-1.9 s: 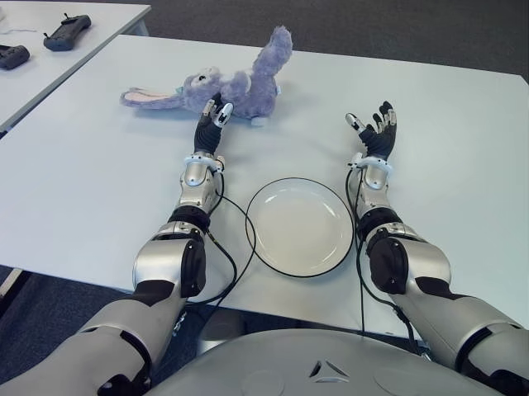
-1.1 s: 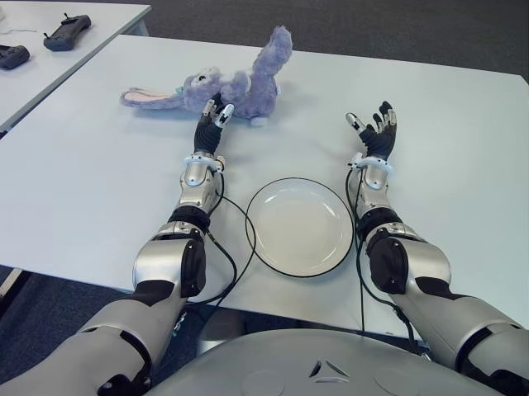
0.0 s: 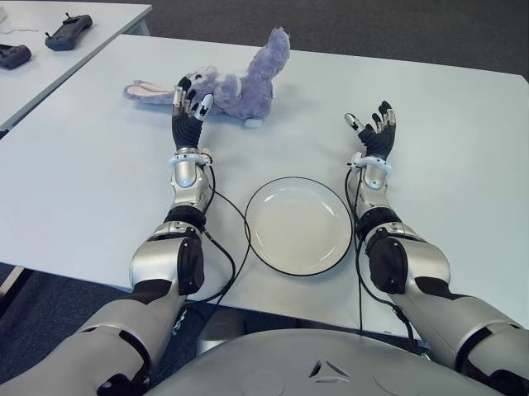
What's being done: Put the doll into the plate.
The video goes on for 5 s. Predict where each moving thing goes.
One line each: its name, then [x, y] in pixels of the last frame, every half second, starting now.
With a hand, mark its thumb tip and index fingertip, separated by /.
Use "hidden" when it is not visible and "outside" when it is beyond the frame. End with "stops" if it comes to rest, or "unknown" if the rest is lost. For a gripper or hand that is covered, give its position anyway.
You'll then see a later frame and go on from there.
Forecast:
left robot hand: [210, 95]/[186, 78] [207, 97]/[168, 69] [204, 92]/[159, 57] [200, 101]/[162, 68] [198, 102]/[171, 69] [197, 99]/[183, 62] [202, 100]/[192, 62] [207, 103]/[200, 63] [215, 109]/[209, 67] [216, 100]/[215, 57] [235, 100]/[236, 59]

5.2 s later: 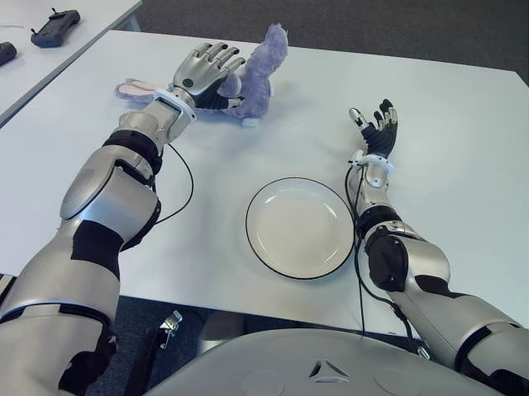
left robot hand: [243, 101]/[244, 60] [257, 100]/[258, 62] [268, 98]/[269, 64] [266, 99]/[266, 65] [264, 99]/[264, 67] [264, 99]/[263, 68] [264, 101]/[262, 67] [262, 100]/[260, 67] [260, 100]/[255, 68] [254, 101]/[249, 69] [247, 103]/[242, 71]

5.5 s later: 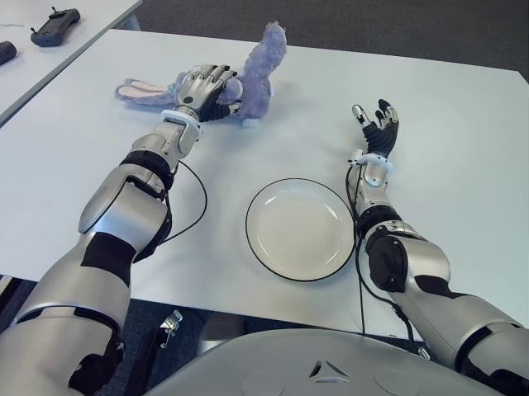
purple plush rabbit doll: [222, 87] [224, 88] [225, 89] [224, 94] [221, 99] [217, 102] [213, 104] [212, 105] [213, 105] [216, 104] [219, 103]
left robot hand: [240, 105]/[236, 73] [240, 103]/[236, 74] [240, 102]/[237, 75] [240, 98]/[234, 80] [240, 95]/[235, 80] [236, 94]/[234, 79] [233, 94]/[230, 78] [231, 94]/[229, 77] [231, 93]/[229, 76] [234, 92]/[231, 73] [236, 90]/[234, 71]

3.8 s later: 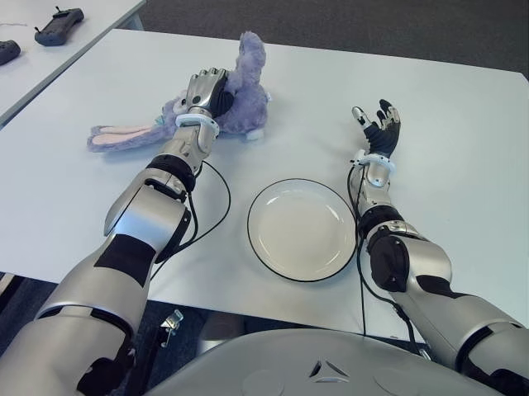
purple plush rabbit doll: [212, 105] [215, 104] [218, 104] [223, 101] [227, 89] [230, 84] [241, 78] [252, 72] [263, 66] [277, 77] [289, 101]
left robot hand: [231, 93]/[228, 77] [233, 92]/[231, 74] [235, 91]/[233, 72] [237, 88]/[236, 68] [241, 80]/[240, 58] [238, 74]/[237, 51] [242, 68]/[247, 42] [247, 61]/[258, 34] [251, 54]/[268, 25] [258, 68]/[280, 38] [268, 91]/[293, 65]

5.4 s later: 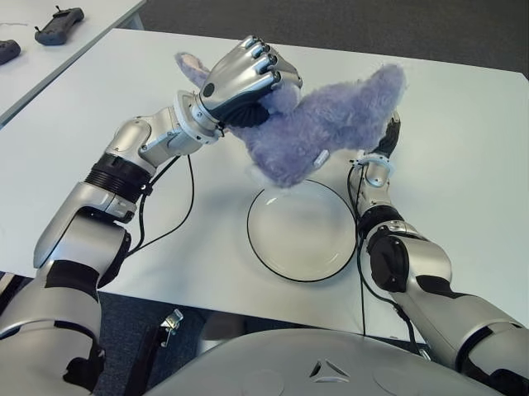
purple plush rabbit doll: [297, 123] [303, 137] [309, 152] [316, 170] [319, 180] [324, 184] [327, 187] [327, 184] stops
left robot hand: [274, 108]/[300, 85] [280, 122]/[307, 101] [287, 136]/[314, 117] [293, 151]/[321, 136] [297, 160]/[325, 148] [301, 164]/[329, 151] [304, 166]/[333, 152] [307, 163]/[331, 151] [310, 161]/[329, 150] [312, 160]/[325, 150] [310, 165]/[322, 156]

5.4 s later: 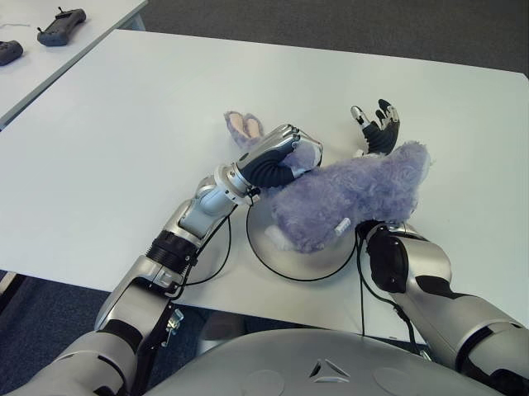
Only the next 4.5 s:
purple plush rabbit doll: [322, 186] [320, 185] [317, 183] [314, 178] [313, 171] [314, 170] [314, 170] [315, 172] [316, 178] [319, 191]
white plate with dark rim: [300, 229] [300, 225] [301, 222] [302, 216] [305, 208] [305, 206] [305, 206] [305, 208] [304, 211] [301, 219]
left robot hand: [308, 169]/[319, 161] [306, 169]/[315, 162] [304, 168]/[311, 163] [301, 165]/[307, 160] [297, 160]/[303, 155] [297, 158]/[304, 153] [297, 158]/[304, 153] [298, 160]/[309, 151] [301, 163]/[320, 144] [315, 172]/[331, 123]

